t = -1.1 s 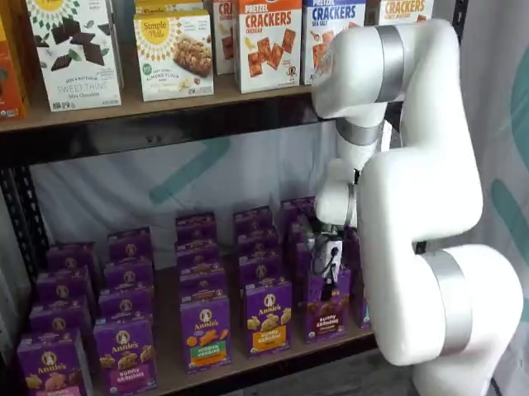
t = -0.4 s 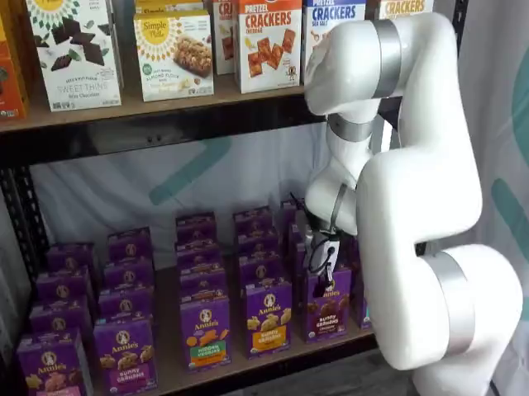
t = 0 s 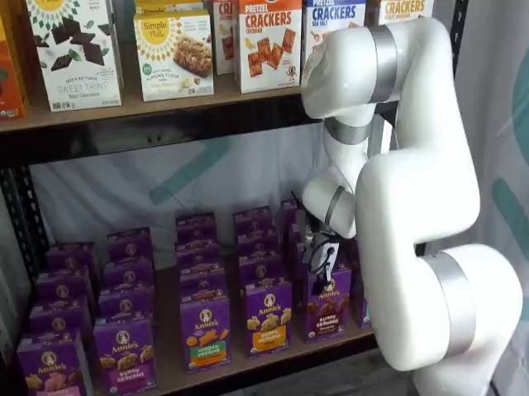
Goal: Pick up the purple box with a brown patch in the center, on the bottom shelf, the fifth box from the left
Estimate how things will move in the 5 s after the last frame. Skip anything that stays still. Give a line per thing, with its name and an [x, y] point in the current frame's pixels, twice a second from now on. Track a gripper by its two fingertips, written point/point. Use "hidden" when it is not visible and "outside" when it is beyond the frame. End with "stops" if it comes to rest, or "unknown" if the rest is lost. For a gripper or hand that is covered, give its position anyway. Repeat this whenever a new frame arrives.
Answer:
robot gripper: [316, 294]/[314, 278] [317, 292]/[316, 278] [322, 296]/[319, 280] [325, 302]/[321, 283] [324, 303]/[320, 285] stops

